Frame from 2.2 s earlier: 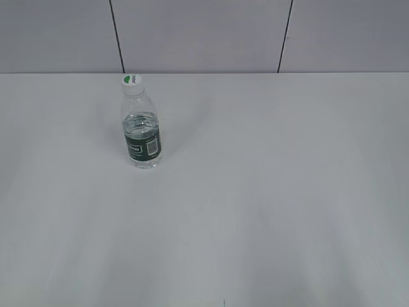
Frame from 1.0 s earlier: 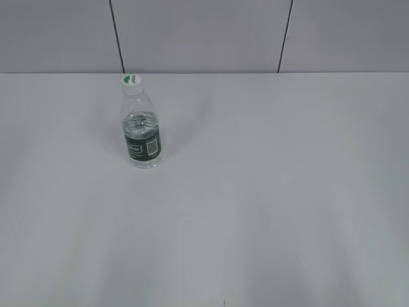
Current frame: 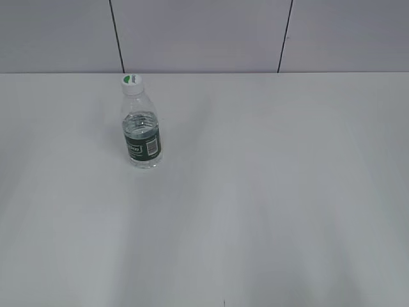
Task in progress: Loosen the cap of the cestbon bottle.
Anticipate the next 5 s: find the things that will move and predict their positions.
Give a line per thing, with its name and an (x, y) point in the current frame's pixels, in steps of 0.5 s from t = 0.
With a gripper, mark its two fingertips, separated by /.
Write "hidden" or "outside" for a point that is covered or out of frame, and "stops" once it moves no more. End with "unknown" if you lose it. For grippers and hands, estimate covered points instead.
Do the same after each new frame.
robot's left gripper: outside outside (5, 59)/(25, 61) (35, 72)/(49, 74) (85, 103)/(95, 106) (83, 111)/(98, 116) (94, 122)/(111, 134) (114, 122)/(123, 139) (138, 131)/(141, 147) (159, 127)/(162, 144) (160, 136)/(162, 154)

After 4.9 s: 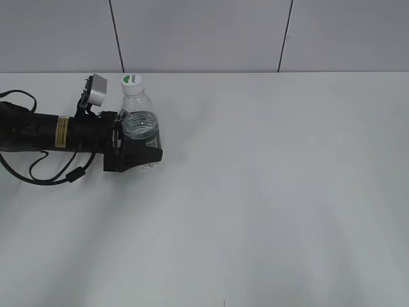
clear water bottle with green label and white cap: (141, 125) (141, 125) (143, 125) (163, 127) (184, 130) (202, 133) (215, 138) (215, 142) (214, 145) (214, 147) (215, 144)
robot's left gripper: (160, 135)/(162, 152) (160, 136)/(162, 154) (160, 136)/(162, 154) (160, 138)/(162, 151) (182, 146)/(184, 160) (228, 149)/(229, 165) (233, 151)/(235, 167) (232, 156)/(234, 172) (232, 160)/(233, 176) stops

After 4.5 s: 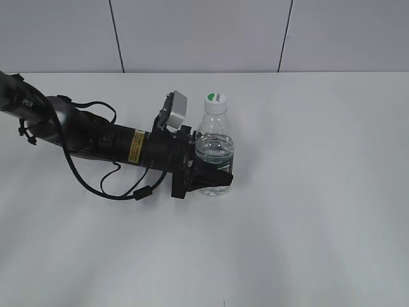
robot's left gripper: (232, 161)/(233, 178) (232, 161)/(233, 177) (234, 151)/(235, 169) (233, 161)/(233, 179) (232, 163)/(233, 180) (232, 163)/(233, 180) (232, 163)/(233, 180) (232, 162)/(233, 179) (232, 161)/(233, 178) stops
robot's right gripper: outside outside outside outside outside outside (352, 102)/(388, 109) (277, 67)/(312, 70) (233, 60)/(264, 66) (210, 68)/(241, 78) (213, 75)/(245, 83)

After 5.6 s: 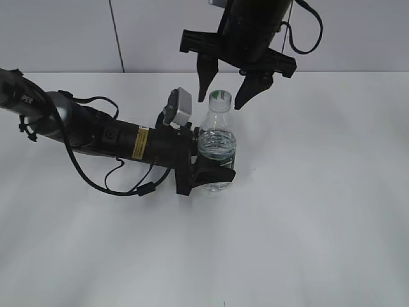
robot's right gripper: (202, 100)/(233, 105) (206, 101)/(229, 104) (208, 102)/(228, 104) (208, 104)/(226, 102) (209, 105)/(223, 99) (210, 107)/(220, 98) (211, 108)/(217, 96) (214, 109)/(216, 96) (219, 109)/(216, 95) (222, 110)/(215, 95) (224, 110)/(215, 95)

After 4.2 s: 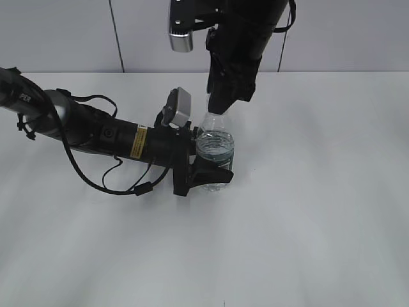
robot's right gripper: (220, 110)/(216, 95) (223, 110)/(215, 95) (224, 110)/(215, 95) (224, 110)/(215, 95) (225, 112)/(215, 93) (219, 97)/(215, 77) (211, 90)/(223, 76) (206, 83)/(231, 82) (207, 85)/(233, 86) (209, 94)/(235, 95) (205, 94)/(232, 96)

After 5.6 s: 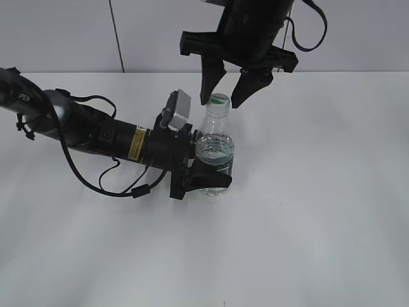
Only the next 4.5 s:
robot's right gripper: (205, 102)/(230, 104) (206, 106)/(231, 108) (207, 104)/(227, 105) (207, 104)/(226, 105) (208, 106)/(225, 104) (211, 108)/(221, 99) (215, 110)/(217, 97) (218, 110)/(213, 95) stops

